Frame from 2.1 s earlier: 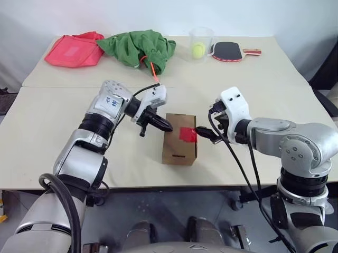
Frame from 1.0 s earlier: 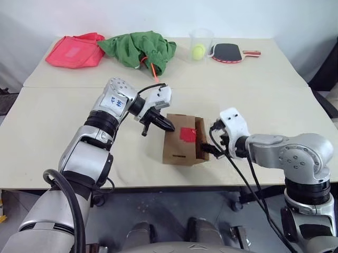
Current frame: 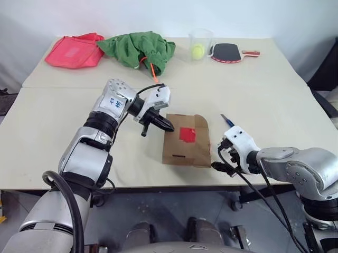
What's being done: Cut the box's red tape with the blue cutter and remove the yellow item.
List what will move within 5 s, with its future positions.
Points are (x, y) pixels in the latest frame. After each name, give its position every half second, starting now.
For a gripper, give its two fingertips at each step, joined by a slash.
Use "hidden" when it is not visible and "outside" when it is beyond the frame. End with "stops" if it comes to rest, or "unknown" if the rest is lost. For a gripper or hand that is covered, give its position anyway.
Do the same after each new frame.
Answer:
cardboard box with red tape: (186, 140) (186, 140) (184, 140) (183, 140) (183, 137) (184, 131) (182, 126) (175, 123) (177, 125) (179, 127) (180, 126)
left gripper: (173, 131)/(174, 129) (173, 131)/(174, 129) (171, 131)/(172, 129) (170, 131)/(172, 129) (169, 130)/(170, 128) (166, 130)/(166, 128) (162, 135)/(163, 133) (162, 136)/(163, 134) (166, 134)/(166, 131) (172, 134)/(172, 132) (164, 135)/(164, 133)
right gripper: (211, 166)/(212, 163) (197, 149)/(198, 147) (191, 142)/(192, 140) (193, 148)/(193, 146) (194, 143)/(195, 141) (195, 131)/(196, 130) (189, 120)/(191, 118) (179, 120)/(181, 118) (182, 123)/(183, 121) (185, 126)/(186, 125) (191, 126)/(193, 124)

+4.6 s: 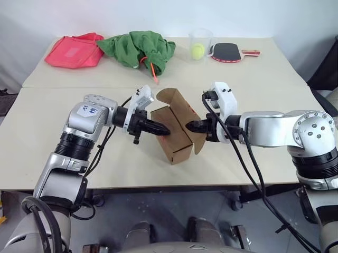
cardboard box with red tape: (179, 127) (180, 126) (182, 126) (184, 129) (186, 140) (189, 143) (190, 141) stops
yellow plush toy: hidden hidden (163, 131) (162, 135) (166, 142) (170, 143) (169, 141) stops
left gripper: (170, 134)/(171, 132) (162, 135)/(163, 133) (154, 137)/(155, 134) (148, 141)/(148, 139) (151, 144)/(152, 142) (151, 137)/(151, 135) (147, 126)/(147, 124) (143, 116)/(143, 114) (163, 128)/(164, 111) (165, 151)/(172, 130) (168, 146)/(172, 136)
right gripper: (185, 126)/(187, 125) (193, 125)/(194, 124) (200, 124)/(202, 123) (207, 129)/(208, 128) (208, 143)/(209, 142) (209, 142)/(214, 136) (210, 129)/(221, 115) (211, 116)/(228, 94) (209, 142)/(218, 113) (205, 150)/(214, 123) (207, 150)/(217, 123)

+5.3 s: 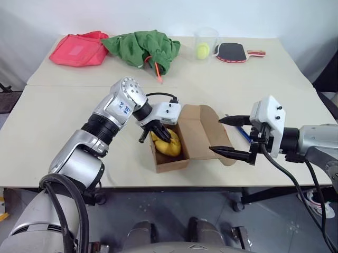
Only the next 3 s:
cardboard box with red tape: (191, 139) (188, 134) (187, 134) (184, 134) stops
yellow plush toy: (166, 141) (171, 116) (155, 103) (110, 103) (106, 114) (102, 125) (99, 131)
left gripper: (170, 142)/(172, 139) (175, 113)/(176, 110) (157, 98)/(158, 96) (110, 99)/(109, 95) (107, 107)/(99, 98) (103, 115)/(89, 101) (106, 135)/(90, 116)
right gripper: (209, 148)/(218, 121) (212, 139)/(221, 112) (212, 127)/(221, 100) (202, 119)/(208, 93) (201, 115)/(207, 90) (200, 112)/(205, 88) (210, 115)/(215, 92)

